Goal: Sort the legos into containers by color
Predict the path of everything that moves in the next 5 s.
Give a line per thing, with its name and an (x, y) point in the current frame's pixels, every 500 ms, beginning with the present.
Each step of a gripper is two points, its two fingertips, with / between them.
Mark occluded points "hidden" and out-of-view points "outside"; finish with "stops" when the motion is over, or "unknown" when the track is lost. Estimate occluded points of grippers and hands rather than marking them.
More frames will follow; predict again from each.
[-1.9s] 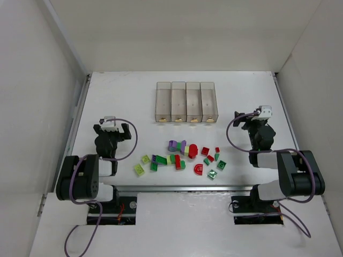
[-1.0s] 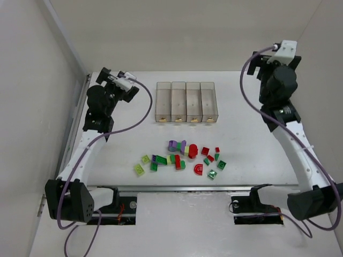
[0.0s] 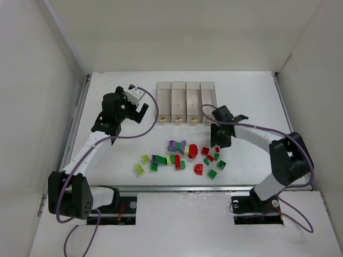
tiny red brick: (217, 149) (217, 149) (217, 149) (212, 112) (212, 114) hidden (212, 114) (212, 114) (212, 114) (212, 114) hidden
red square brick: (205, 151) (205, 151) (205, 151) (205, 151) (205, 151) (205, 151) (205, 151) (206, 136) (208, 118) (209, 100) (208, 103)
robot's left gripper: (127, 98)/(144, 109) (128, 98)/(144, 109) (128, 100)/(145, 112) (134, 101)/(148, 116) (135, 103)/(149, 118) (136, 104)/(149, 119) (136, 106)/(149, 121) (136, 105)/(149, 120) (136, 105)/(149, 121) (144, 111)/(153, 129) (144, 112)/(153, 130)
robot's right gripper: (212, 146)/(220, 147) (215, 150)/(219, 150) (214, 134)/(216, 134) (209, 105)/(216, 105) (207, 109)/(220, 107) (200, 149)/(208, 145) (201, 155)/(211, 149) (202, 151)/(208, 148) (206, 136)/(212, 134) (207, 95)/(215, 95) (206, 98)/(221, 98)

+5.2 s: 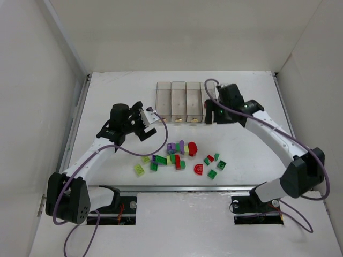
red slope brick: (211, 158) (211, 158) (211, 158) hidden hidden (208, 106) (219, 117) (240, 140) (244, 147) stops
robot's left gripper: (144, 112)/(153, 130) (145, 111)/(155, 129) (146, 120)/(157, 138) (144, 119)/(156, 136) (142, 119)/(154, 136) (145, 120)/(156, 137) (145, 121)/(156, 138) (145, 119)/(156, 137) (143, 122)/(155, 140) (141, 124)/(153, 141) (141, 124)/(153, 141)
robot's right gripper: (206, 121)/(219, 121) (208, 153)/(212, 153) (211, 159)/(215, 159) (208, 161)/(212, 160) (203, 143)/(206, 143) (210, 102)/(213, 102) (207, 102)/(224, 102) (206, 105)/(220, 105) (252, 128)/(264, 141) (247, 135)/(254, 148) (244, 143)/(247, 150)

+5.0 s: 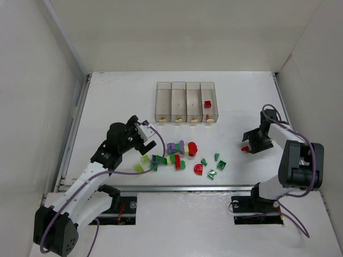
red slope brick: (245, 148) (238, 130) (223, 107) (214, 114) (210, 116) stops
green square brick: (221, 165) (221, 165) (221, 165) (221, 165) (221, 165) (221, 165) (221, 165) (221, 165) hidden hidden (191, 109)
robot's right gripper: (244, 142)/(248, 152) (244, 142)/(245, 144) (216, 83)/(218, 84) (204, 96)/(214, 98) (214, 124)/(230, 128) (218, 159)/(231, 166) (218, 162)/(227, 166) (219, 164)/(225, 167) (203, 121)/(210, 121) (191, 104)/(197, 104) (188, 102)/(201, 101)

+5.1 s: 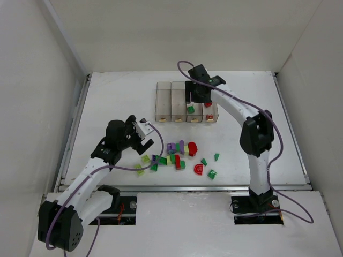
green slope brick: (217, 157) (217, 157) (212, 152) (202, 132) (194, 106) (196, 118) stops
robot's left gripper: (138, 125)/(150, 142) (141, 126)/(153, 143) (142, 125)/(153, 142) (142, 125)/(154, 142) (141, 128)/(152, 145) (141, 140)/(147, 159) (142, 149)/(146, 165) (143, 145)/(148, 159) (146, 151)/(147, 156) (156, 103)/(160, 107) (158, 98)/(168, 107)
robot's right gripper: (190, 102)/(203, 101) (212, 150)/(223, 151) (213, 156)/(216, 156) (196, 116)/(198, 116) (192, 105)/(197, 105) (191, 94)/(203, 95) (195, 103)/(208, 103) (195, 102)/(207, 102) (196, 105)/(208, 105) (199, 103)/(211, 103) (208, 99)/(220, 100)

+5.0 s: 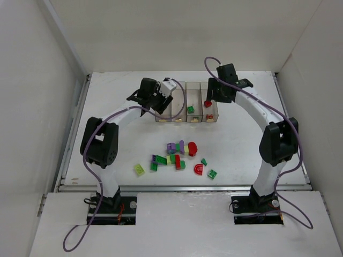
lime rectangular brick: (139, 169) (139, 169) (139, 169) hidden hidden hidden hidden (166, 106) stops
robot's left gripper: (159, 100)/(166, 107) (143, 97)/(154, 110) (135, 153)/(138, 171) (138, 157)/(143, 174) (140, 162)/(144, 172) (142, 154)/(145, 161) (151, 106)/(156, 112) (160, 96)/(169, 103) (151, 84)/(165, 95) (123, 110)/(144, 118) (118, 115)/(140, 121)
robot's right gripper: (208, 99)/(220, 100) (209, 105)/(221, 106) (193, 119)/(206, 117) (195, 118)/(208, 117) (195, 118)/(209, 117) (196, 117)/(210, 116) (201, 103)/(214, 103) (205, 101)/(219, 100) (210, 111)/(224, 112) (213, 159)/(228, 163) (211, 170)/(223, 179)

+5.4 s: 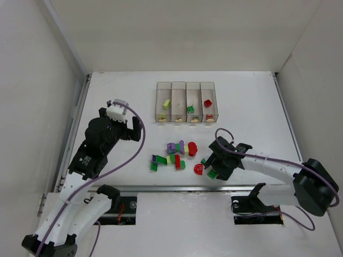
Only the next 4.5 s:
green square brick: (212, 174) (214, 172) hidden hidden hidden (195, 97) stops
robot's left gripper: (121, 117)/(142, 124) (122, 118)/(143, 124) (123, 117)/(143, 119) (117, 100)/(137, 100) (125, 100)/(144, 104) (126, 94)/(145, 99) (131, 116)/(149, 123) (134, 117)/(152, 126) stops
robot's right gripper: (206, 168)/(216, 177) (210, 171)/(216, 175) (202, 116)/(208, 118) (188, 87)/(194, 88) (191, 93)/(198, 94) (188, 91)/(200, 92) (199, 142)/(208, 140) (201, 160)/(208, 159) (199, 159)/(207, 159) (201, 160)/(205, 160)

